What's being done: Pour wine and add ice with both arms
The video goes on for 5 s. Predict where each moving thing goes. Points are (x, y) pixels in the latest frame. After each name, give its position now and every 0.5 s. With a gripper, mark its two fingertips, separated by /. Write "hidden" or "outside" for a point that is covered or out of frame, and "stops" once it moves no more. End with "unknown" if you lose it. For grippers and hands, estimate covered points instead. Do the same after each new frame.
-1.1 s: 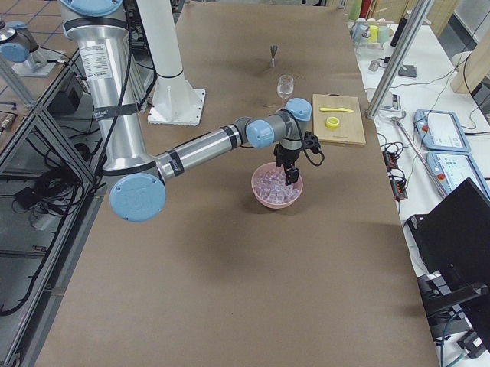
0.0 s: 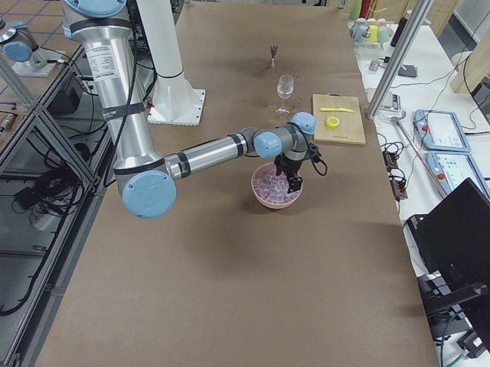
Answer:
clear ice cube: (281, 185) (281, 185) (281, 182) (281, 179) (284, 160) (292, 123) (294, 100) (291, 88) (288, 75) (286, 82) (285, 91)
robot's right gripper: (278, 177)/(289, 193) (277, 179)/(287, 194) (277, 182)/(283, 193) (278, 184)/(280, 189) (285, 164)/(288, 169) (296, 123)/(298, 128) (294, 89)/(296, 95) (292, 73)/(294, 78) (291, 71)/(292, 75) (288, 69)/(290, 78) (289, 62)/(292, 79)

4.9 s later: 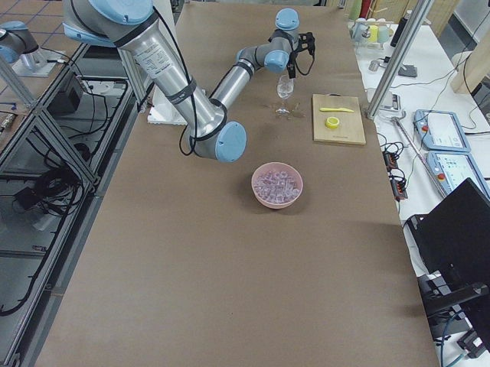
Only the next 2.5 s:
robot's right gripper: (288, 62)/(291, 79) (299, 83)/(301, 102) (307, 134)/(311, 154) (309, 193)/(313, 217) (293, 226)/(296, 253) (292, 229)/(294, 256)

